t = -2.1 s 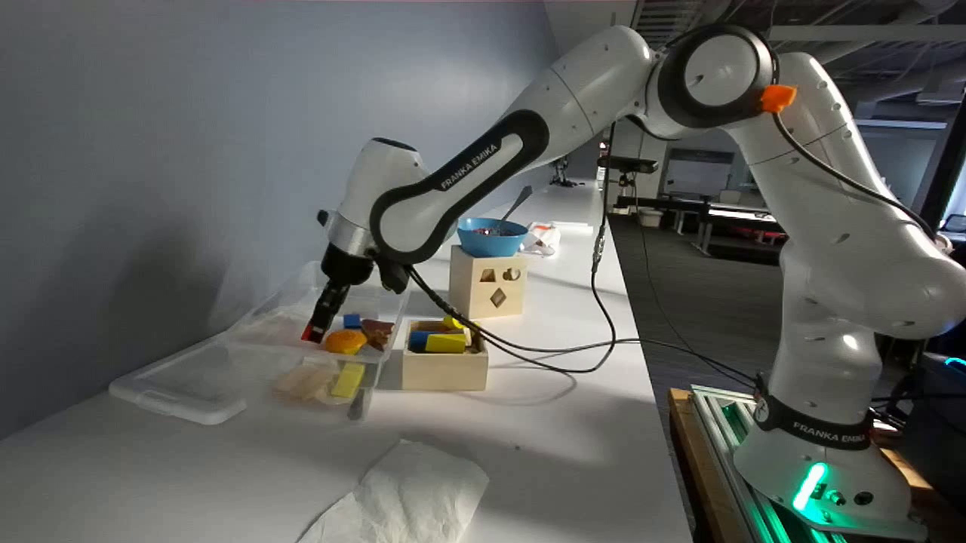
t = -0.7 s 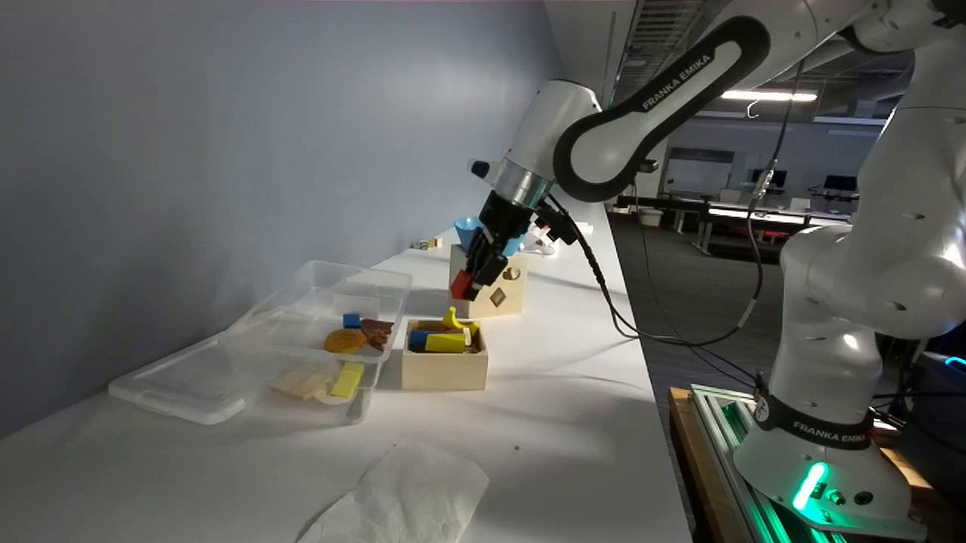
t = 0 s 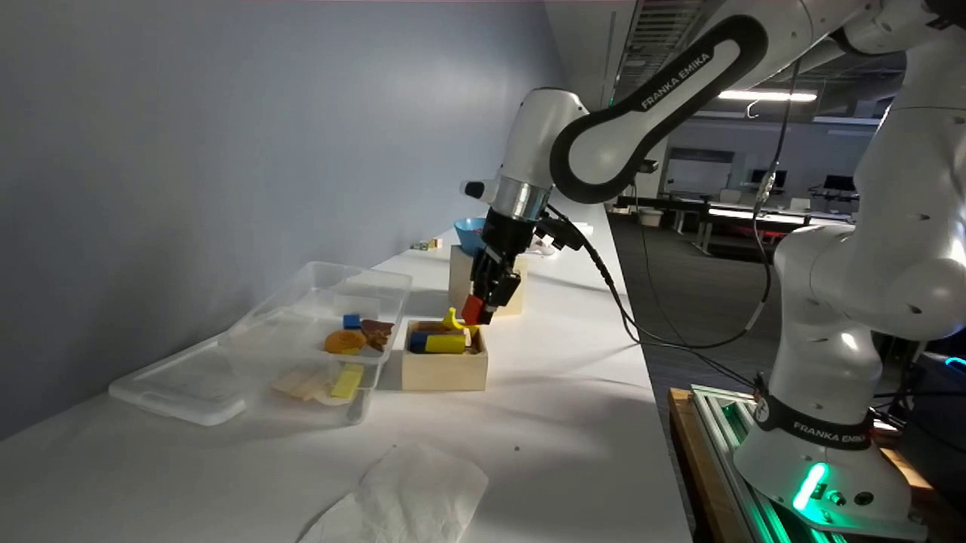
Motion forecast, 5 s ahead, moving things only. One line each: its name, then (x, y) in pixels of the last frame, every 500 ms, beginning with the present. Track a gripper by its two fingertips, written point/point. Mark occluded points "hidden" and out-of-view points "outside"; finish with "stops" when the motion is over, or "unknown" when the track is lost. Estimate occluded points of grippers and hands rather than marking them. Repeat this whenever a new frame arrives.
red block: (474, 311) (444, 323) (430, 327) stops
orange toy food: (344, 342) (344, 342) (344, 342) (344, 342) (344, 342) (344, 342) (344, 343) (341, 347) (321, 359) stops
gripper: (474, 310)/(482, 321) (445, 321)/(452, 333) (431, 316)/(440, 333) (407, 268)/(420, 294) (368, 253)/(366, 277) (358, 305)/(352, 330) (349, 324)/(342, 350) (350, 334)/(344, 353) (322, 340)/(322, 345) (321, 326)/(321, 333) (346, 296)/(341, 322)

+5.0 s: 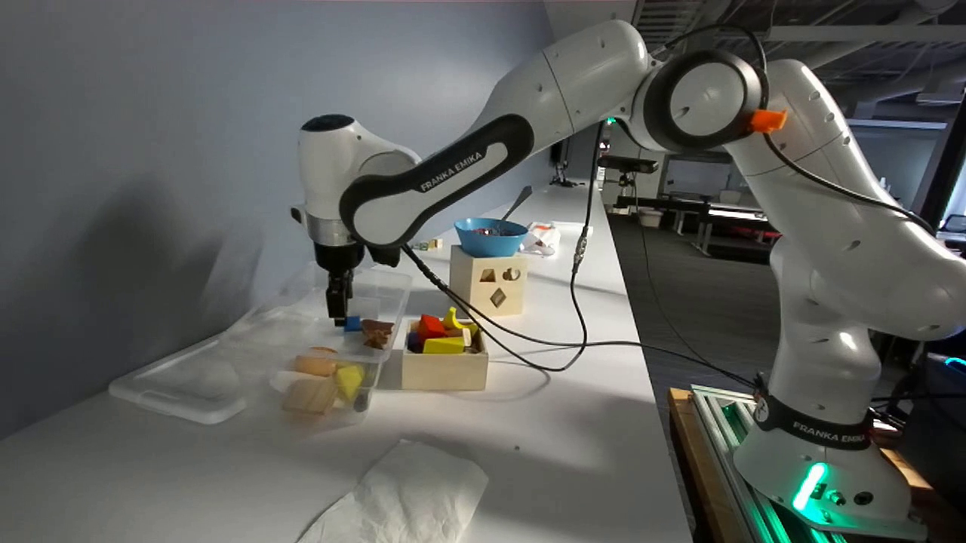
small blue cube: (352, 324) (359, 327) (356, 324) (349, 302) (373, 282) (422, 288) (461, 295) (473, 300) (468, 306) (457, 313) (449, 332)
gripper: (346, 296)/(341, 322) (362, 316)/(356, 347) (362, 325)/(357, 341) (338, 295)/(332, 310) (367, 277)/(364, 289) (415, 290)/(417, 302) (463, 302)/(468, 313) (477, 308)/(487, 318) (465, 313)/(477, 321) (453, 317)/(464, 325) (442, 306)/(465, 322)

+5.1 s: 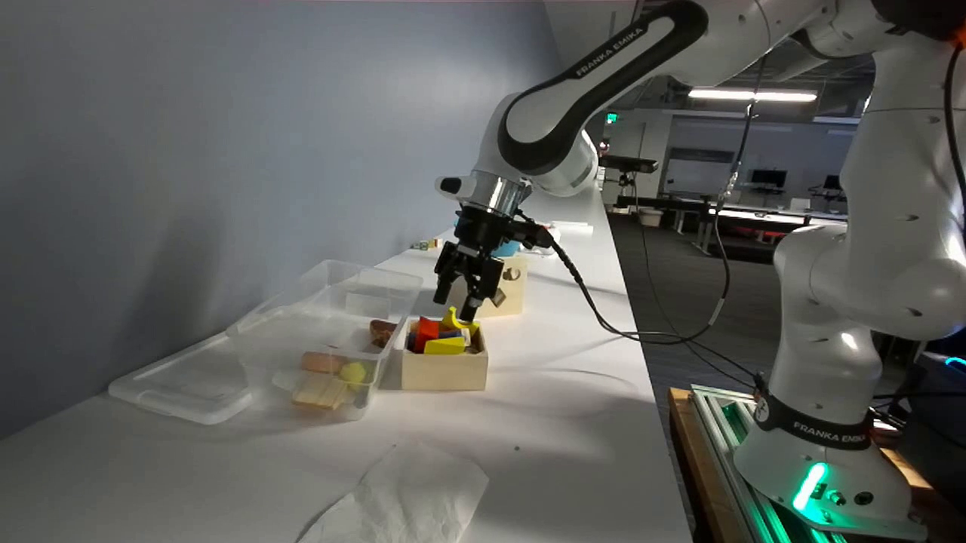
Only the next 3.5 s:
clear plastic bin: (326, 339) (326, 339) (326, 339) (318, 337) (308, 332) (302, 319) (298, 310) (298, 309)
orange toy food: (323, 362) (323, 362) (323, 362) (318, 357) (313, 349) (311, 332) (308, 319) (307, 319)
brown toy food: (383, 332) (383, 332) (383, 332) (377, 331) (372, 328) (372, 320) stops
pale yellow toy food: (353, 373) (353, 373) (353, 373) (343, 372) (331, 366) (323, 349) (317, 337) (315, 337)
tan toy bread slice: (320, 392) (320, 392) (320, 392) (310, 389) (296, 379) (279, 353) (267, 336) (260, 334)
gripper: (440, 304)/(464, 320) (418, 267)/(434, 288) (397, 286)/(428, 312) (368, 307)/(410, 328) (356, 333)/(375, 343) (340, 320)/(341, 322) (330, 310)/(332, 312) (323, 310)/(333, 318)

